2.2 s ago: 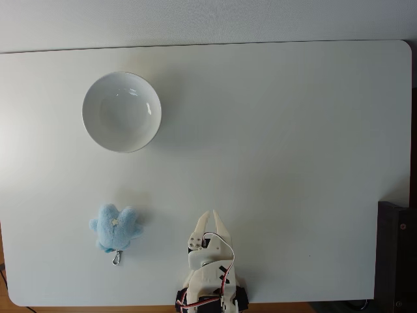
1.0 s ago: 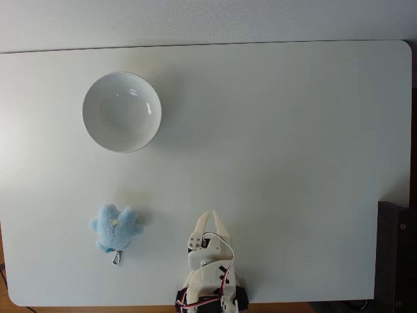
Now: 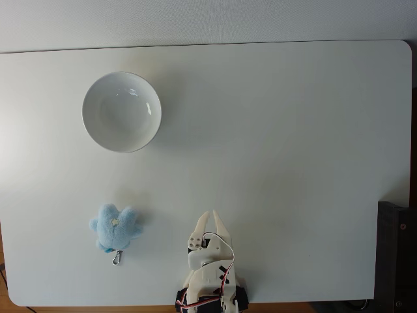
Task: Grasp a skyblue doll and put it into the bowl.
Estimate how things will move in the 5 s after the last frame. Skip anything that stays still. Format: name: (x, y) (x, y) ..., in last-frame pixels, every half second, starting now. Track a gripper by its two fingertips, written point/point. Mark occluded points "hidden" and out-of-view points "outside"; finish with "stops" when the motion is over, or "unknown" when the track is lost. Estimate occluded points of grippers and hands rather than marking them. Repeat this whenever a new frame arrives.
gripper: (207, 194)/(207, 194) (206, 198)/(206, 198) (205, 216)/(205, 216) (184, 231)/(184, 231) (182, 218)/(182, 209) (186, 228)/(186, 207) (157, 226)/(166, 215) (147, 223)/(161, 219) (139, 229)/(153, 219) (98, 204)/(134, 219) (110, 206)/(148, 233)

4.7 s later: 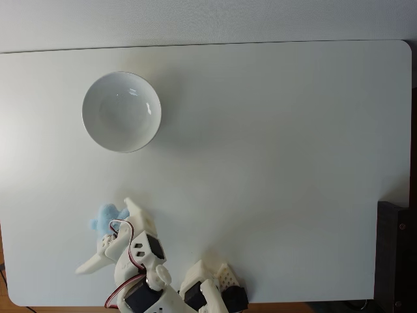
sky-blue plush doll: (116, 229) (116, 229) (116, 229) (116, 229) (116, 229) (116, 228) (116, 226) (117, 225) (117, 194) (117, 155) (118, 122)
gripper: (99, 203)/(137, 222) (114, 205)/(152, 234) (113, 201)/(152, 233) (108, 208)/(149, 237) (108, 208)/(149, 237) (98, 206)/(138, 222) (94, 207)/(104, 210) (90, 208)/(98, 210) (105, 183)/(112, 187) (89, 135)/(96, 139) (98, 90)/(104, 96)

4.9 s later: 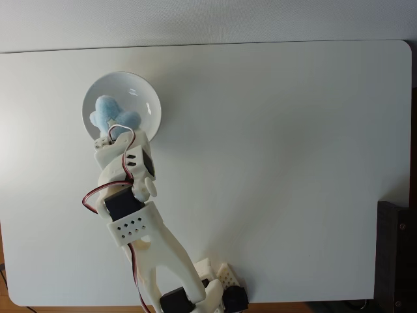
sky-blue plush doll: (117, 125) (124, 111) (129, 100) (130, 100) (131, 99) (129, 106) stops
gripper: (95, 96)/(102, 102) (99, 82)/(106, 89) (115, 71)/(120, 78) (114, 72)/(119, 79) (115, 71)/(121, 78) (128, 75)/(154, 111) (129, 71)/(147, 96) (122, 65)/(123, 65) (121, 46)/(121, 46) (167, 133)/(168, 133) (188, 188)/(188, 188)

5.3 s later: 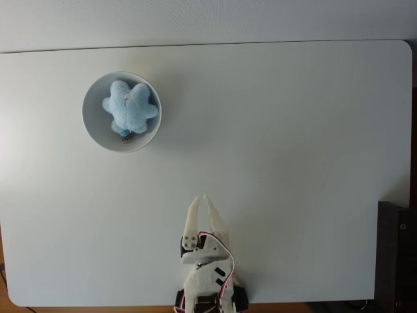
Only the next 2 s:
gripper: (195, 187)/(195, 187) (203, 185)/(203, 186) (204, 192)/(204, 192) stops

